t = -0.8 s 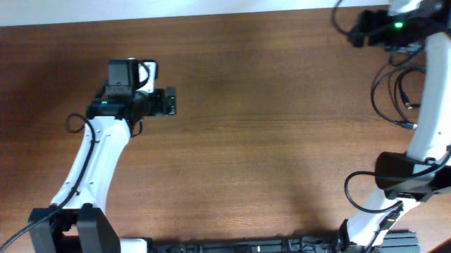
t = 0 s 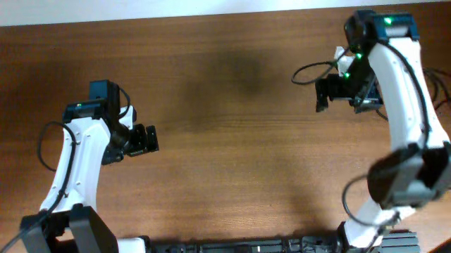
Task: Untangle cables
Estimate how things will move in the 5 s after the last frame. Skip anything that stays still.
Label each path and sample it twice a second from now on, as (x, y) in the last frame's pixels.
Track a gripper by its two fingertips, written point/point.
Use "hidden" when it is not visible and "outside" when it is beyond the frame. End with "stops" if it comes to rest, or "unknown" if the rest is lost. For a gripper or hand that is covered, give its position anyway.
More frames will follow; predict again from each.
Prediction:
robot's left gripper: (124, 159)/(157, 149) (106, 142)/(146, 139) (100, 147)/(143, 144) (102, 150)/(144, 147) (102, 151)/(144, 148) (103, 152)/(145, 149) (103, 152)/(145, 149) (103, 152)/(145, 149) (103, 152)/(145, 149) (103, 152)/(145, 149) (113, 151)/(155, 153)
robot's right gripper: (319, 111)/(354, 112) (342, 112)/(387, 113) (343, 129)/(387, 130) (339, 126)/(381, 127) (343, 130)/(387, 131) (344, 135)/(388, 134) (335, 127)/(378, 126) (321, 139)/(359, 135) stops

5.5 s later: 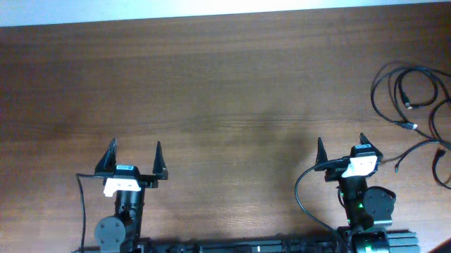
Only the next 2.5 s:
robot's left gripper: (116, 139)/(158, 142) (124, 147)/(163, 149) stops

